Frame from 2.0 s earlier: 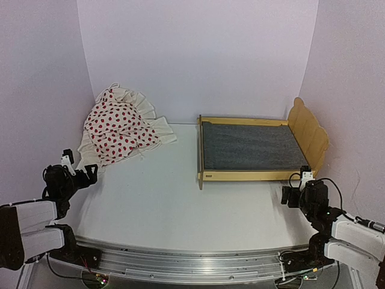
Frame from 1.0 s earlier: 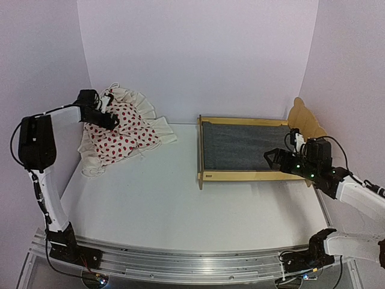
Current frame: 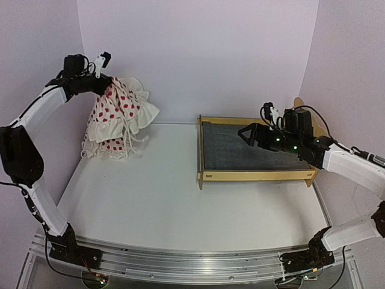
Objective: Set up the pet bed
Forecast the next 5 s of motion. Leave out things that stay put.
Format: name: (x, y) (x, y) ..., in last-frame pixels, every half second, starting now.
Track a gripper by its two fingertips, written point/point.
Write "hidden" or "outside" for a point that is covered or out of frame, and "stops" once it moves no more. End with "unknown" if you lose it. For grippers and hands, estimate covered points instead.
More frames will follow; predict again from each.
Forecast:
strawberry print ruffled cushion: (119, 113) (127, 132) (135, 151) (142, 157) (146, 157) (152, 157) (160, 159) (165, 163) (164, 142) (190, 100) (216, 104)
robot's left gripper: (112, 82)/(112, 82) (118, 94)/(118, 94) (135, 114)/(135, 114) (142, 117)/(142, 117) (143, 116)/(143, 116) (117, 112)/(130, 116) (98, 171)/(102, 188) (110, 199)/(109, 215) (106, 154)/(106, 154) (138, 67)/(138, 67) (183, 77)/(183, 77)
robot's right gripper: (239, 133)/(254, 137) (188, 136)/(204, 139) (161, 171)/(180, 164) (137, 170)/(154, 155) (139, 166)/(147, 158) (155, 157)/(156, 156) (164, 147)/(165, 147) (171, 151)/(172, 151) (178, 131)/(179, 131) (228, 68)/(229, 68) (269, 84)/(269, 84)

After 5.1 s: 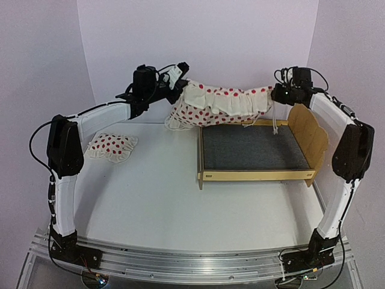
strawberry print ruffled cushion: (219, 106) (243, 131) (240, 139) (237, 147) (237, 148) (240, 148) (251, 144) (250, 146) (238, 148) (219, 150) (174, 156)
wooden pet bed frame: (260, 148) (260, 148) (260, 148) (260, 148) (260, 148) (260, 148) (260, 148) (260, 148) (250, 149) (233, 151) (188, 158)
robot's left gripper: (186, 84)/(186, 84) (199, 130)/(199, 130) (200, 145)/(200, 148) (194, 124)/(196, 136) (183, 132)/(195, 133) (202, 126)/(202, 126) (202, 125)/(208, 126) (194, 137)/(205, 139) (198, 143)/(203, 143) (173, 142)/(176, 141) (127, 145)/(129, 145)
robot's right gripper: (271, 95)/(272, 95) (297, 133)/(298, 133) (302, 165)/(313, 163) (275, 120)/(291, 123) (269, 146)/(278, 146) (282, 132)/(282, 132) (287, 113)/(300, 111) (273, 131)/(288, 130) (249, 166)/(261, 165) (215, 172)/(227, 169) (179, 175)/(192, 172)

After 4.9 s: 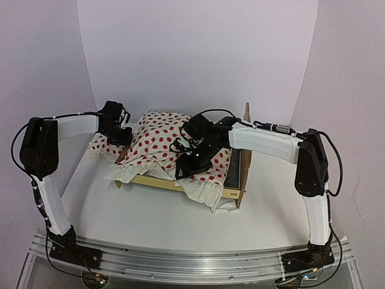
robot's left gripper: (129, 143)/(131, 143) (126, 151)/(130, 151) (126, 113)/(137, 121) (187, 174)/(184, 193) (193, 183)/(192, 191) (188, 155)/(188, 155) (187, 147)/(187, 147) (187, 148)/(187, 148) (187, 148)/(187, 148) (186, 148)/(186, 148) (184, 146)/(184, 146)
robot's right gripper: (178, 177)/(190, 173) (219, 155)/(233, 153) (227, 181)/(234, 180) (227, 208)/(234, 208) (218, 208)/(228, 208) (222, 203)/(233, 200) (209, 217)/(217, 210) (204, 208)/(211, 203) (209, 201)/(209, 201) (218, 166)/(219, 165) (201, 198)/(204, 195)

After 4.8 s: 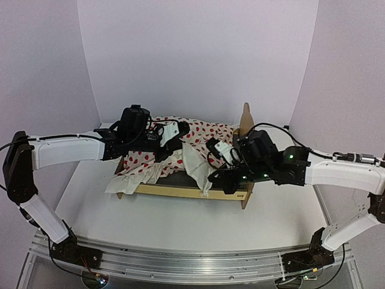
robot's left gripper: (185, 146)/(185, 146) (184, 147)/(184, 147) (184, 149)/(184, 149) (184, 149)/(184, 149) (184, 149)/(184, 149) (184, 148)/(184, 148) (184, 147)/(184, 148) (183, 149)/(183, 149) (179, 151)/(179, 151) (177, 152)/(177, 152) (176, 155)/(176, 156)
robot's right gripper: (209, 179)/(210, 179) (205, 207)/(210, 203) (213, 206)/(220, 204) (202, 220)/(212, 216) (200, 223)/(209, 218) (192, 224)/(204, 216) (194, 217)/(200, 214) (211, 200)/(212, 200) (224, 162)/(224, 162) (220, 187)/(220, 187) (216, 192)/(216, 191)

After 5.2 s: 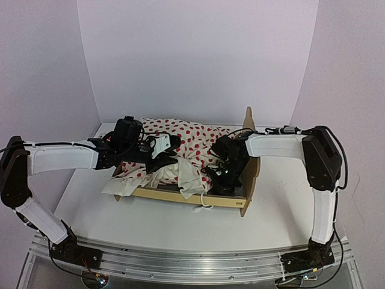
strawberry print ruffled cushion: (173, 157) (173, 157) (173, 157) (173, 157) (173, 158) (173, 158) (174, 158) (176, 156) (179, 152) (180, 149) (180, 149)
wooden pet bed frame: (191, 164) (191, 165) (191, 165) (191, 165) (191, 166) (192, 166) (192, 166) (194, 164) (196, 159) (198, 155) (198, 155)
robot's left gripper: (175, 155)/(177, 161) (175, 157)/(177, 166) (175, 157)/(177, 166) (175, 157)/(177, 166) (176, 157)/(177, 166) (176, 156)/(178, 168) (179, 154)/(180, 168) (182, 167)/(180, 181) (179, 177)/(177, 190) (182, 178)/(181, 191) (162, 150)/(165, 165)
robot's right gripper: (215, 201)/(216, 201) (214, 195)/(223, 191) (220, 182)/(230, 178) (221, 194)/(221, 194) (221, 204)/(221, 204) (220, 198)/(226, 196) (221, 184)/(230, 180) (215, 219)/(221, 211) (222, 210)/(229, 204) (222, 204)/(230, 198) (212, 170)/(225, 168)

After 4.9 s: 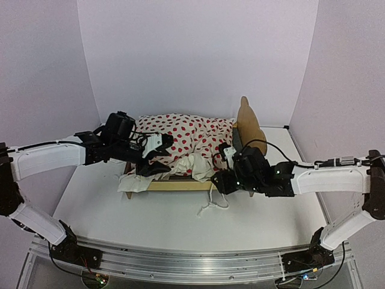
strawberry print ruffled cushion: (180, 149) (180, 149) (182, 150) (185, 152) (187, 154) (187, 154) (187, 154) (188, 153) stops
robot's left gripper: (168, 155)/(170, 170) (143, 159)/(148, 171) (145, 168)/(145, 168) (146, 166)/(146, 166) (149, 167)/(150, 168) (135, 147)/(142, 159) (110, 173)/(113, 182) (123, 181)/(124, 184) (123, 175)/(123, 175) (137, 173)/(137, 173) (143, 163)/(143, 163)
robot's right gripper: (212, 178)/(224, 175) (216, 174)/(229, 174) (225, 175)/(225, 175) (248, 166)/(248, 166) (252, 166)/(259, 163) (229, 153)/(241, 147) (168, 175)/(178, 168) (166, 177)/(175, 170) (164, 177)/(173, 170) (147, 184)/(155, 177) (148, 177)/(160, 169)

